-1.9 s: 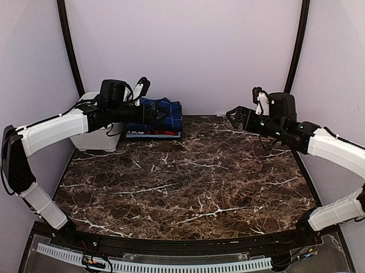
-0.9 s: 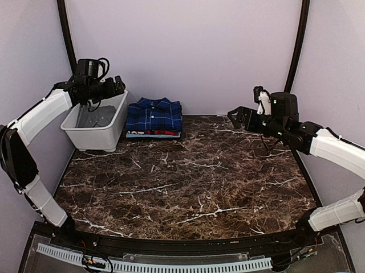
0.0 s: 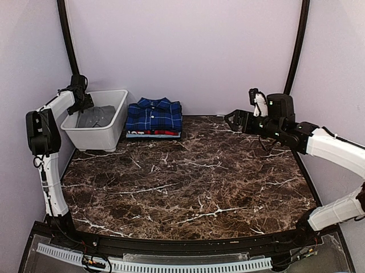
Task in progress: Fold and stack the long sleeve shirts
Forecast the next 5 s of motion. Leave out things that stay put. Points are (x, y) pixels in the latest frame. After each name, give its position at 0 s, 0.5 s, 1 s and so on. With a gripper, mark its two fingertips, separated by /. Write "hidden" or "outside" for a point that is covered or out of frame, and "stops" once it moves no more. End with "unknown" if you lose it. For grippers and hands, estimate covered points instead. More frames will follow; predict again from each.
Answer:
gray long sleeve shirt: (96, 119) (96, 119) (96, 118) (97, 114) (111, 76) (176, 68) (217, 141) (225, 170) (229, 170) (228, 171) (223, 173)
robot's left gripper: (74, 110)/(89, 104) (79, 114)/(90, 110) (82, 113)/(85, 112) (91, 101)/(91, 101) (111, 56)/(111, 55) (167, 46)/(168, 46) (211, 116)/(212, 116) (214, 146)/(219, 143) (194, 142)/(203, 139) (193, 182)/(204, 180) (201, 180)/(206, 179)
robot's right gripper: (225, 117)/(244, 120) (224, 118)/(243, 120) (223, 120)/(242, 122) (223, 120)/(242, 122) (223, 120)/(242, 122) (229, 110)/(248, 113) (244, 119)/(264, 120) (235, 139)/(254, 138) (236, 154)/(255, 153) (247, 183)/(261, 184) (244, 195)/(246, 195)

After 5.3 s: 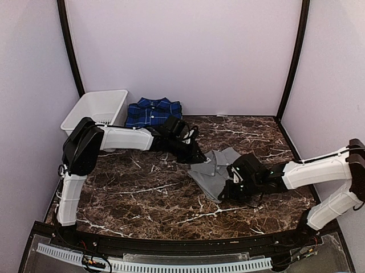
gray long sleeve shirt: (220, 173) (218, 170) (218, 169) (218, 169) (218, 169) (218, 169) (219, 166) (219, 149) (228, 126) (223, 136) (226, 134)
robot's left gripper: (204, 161)/(206, 160) (196, 144)/(201, 142) (181, 150)/(189, 147) (181, 157)/(189, 155) (187, 161)/(190, 160) (191, 155)/(191, 155) (194, 153)/(194, 153) (199, 130)/(199, 130) (203, 105)/(203, 105) (201, 66)/(201, 66) (196, 134)/(196, 134)
robot's right gripper: (218, 198)/(220, 198) (185, 172)/(196, 175) (213, 151)/(226, 153) (227, 148)/(240, 150) (230, 152)/(240, 154) (232, 155)/(239, 156) (235, 155)/(236, 155) (241, 128)/(242, 128) (260, 88)/(260, 88) (262, 67)/(262, 67) (245, 125)/(245, 125)

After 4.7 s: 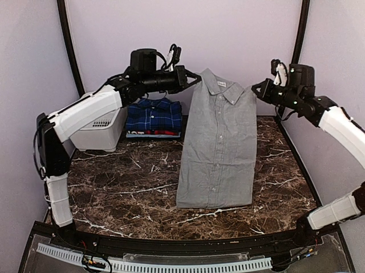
gray long sleeve shirt: (218, 144) (230, 128) (241, 113) (253, 97) (222, 163) (213, 188) (213, 191) (213, 191) (214, 190) (221, 187) (221, 187)
robot's left gripper: (200, 79)/(200, 79) (201, 130)/(201, 130) (205, 59)/(205, 59) (209, 40)/(209, 40) (200, 56)/(200, 56) (192, 142)/(202, 141) (167, 141)/(177, 138) (152, 185)/(162, 183) (149, 196)/(161, 196) (152, 200)/(165, 201) (162, 202)/(171, 203)
robot's right gripper: (253, 88)/(253, 88) (248, 116)/(248, 116) (283, 65)/(284, 65) (303, 36)/(303, 36) (257, 72)/(257, 72) (246, 128)/(256, 131) (253, 148)/(257, 151) (252, 165)/(255, 167) (257, 166)/(259, 168) (270, 155)/(272, 157) (260, 149)/(263, 151)

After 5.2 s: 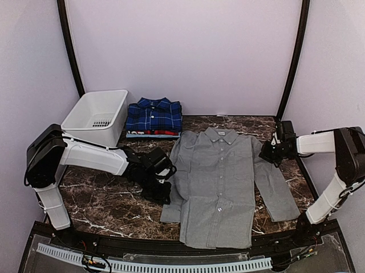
gray long sleeve shirt: (221, 187) (218, 182) (218, 179) (221, 178) (221, 177) (220, 174) (220, 172) (222, 169) stops
robot's left gripper: (167, 203)/(169, 203) (151, 187)/(152, 187) (125, 143)/(125, 143) (141, 110)/(141, 110) (165, 83)/(165, 83) (164, 72)/(164, 72) (142, 83)/(142, 83) (141, 91)/(142, 91) (146, 99)/(152, 98) (144, 104)/(153, 102) (142, 106)/(156, 102)
robot's right gripper: (259, 155)/(262, 156) (261, 160)/(264, 162) (277, 156)/(280, 158) (279, 150)/(283, 153) (254, 141)/(260, 144) (234, 141)/(240, 143) (228, 135)/(233, 137) (238, 134)/(244, 137) (223, 128)/(231, 130) (186, 162)/(196, 159) (174, 199)/(185, 193)

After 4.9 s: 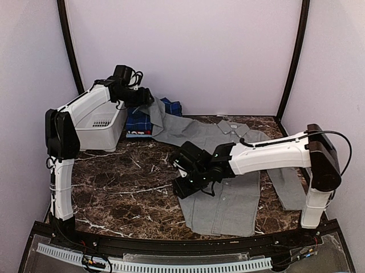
robot's left gripper: (143, 104)/(155, 101) (142, 109)/(158, 105) (140, 118)/(155, 114) (142, 132)/(157, 128) (133, 145)/(149, 140) (134, 146)/(149, 140) (137, 149)/(152, 143) (144, 158)/(160, 154) (139, 170)/(155, 165) (141, 180)/(156, 176) (160, 194)/(172, 192)
robot's right gripper: (175, 192)/(185, 187) (174, 202)/(184, 197) (180, 199)/(180, 199) (171, 195)/(179, 191) (175, 204)/(183, 199) (182, 202)/(182, 202) (185, 187)/(186, 186) (187, 196)/(197, 193) (177, 214)/(185, 209) (187, 210)/(187, 210) (197, 188)/(197, 188)

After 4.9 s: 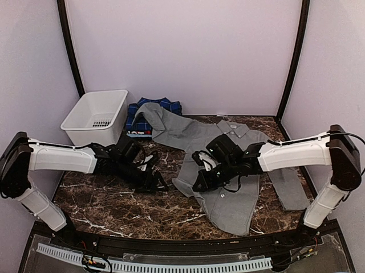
gray long sleeve shirt: (222, 168) (222, 168) (220, 170) (218, 172) (213, 175) (213, 175) (213, 175) (210, 176) (201, 179) (197, 180) (196, 181)
robot's left gripper: (156, 192)/(168, 189) (169, 197)/(179, 194) (172, 201)/(177, 200) (164, 207)/(164, 207) (159, 212)/(159, 212) (159, 208)/(159, 208) (158, 207)/(159, 207) (158, 192)/(165, 192) (172, 155)/(187, 154) (180, 145)/(192, 145) (177, 138)/(177, 138)
robot's right gripper: (194, 189)/(194, 189) (198, 197)/(198, 197) (185, 209)/(188, 208) (199, 204)/(207, 202) (223, 214)/(231, 213) (254, 163)/(271, 171) (270, 162)/(286, 171) (268, 160)/(268, 160) (211, 128)/(211, 128) (175, 130)/(175, 130) (196, 115)/(205, 121)

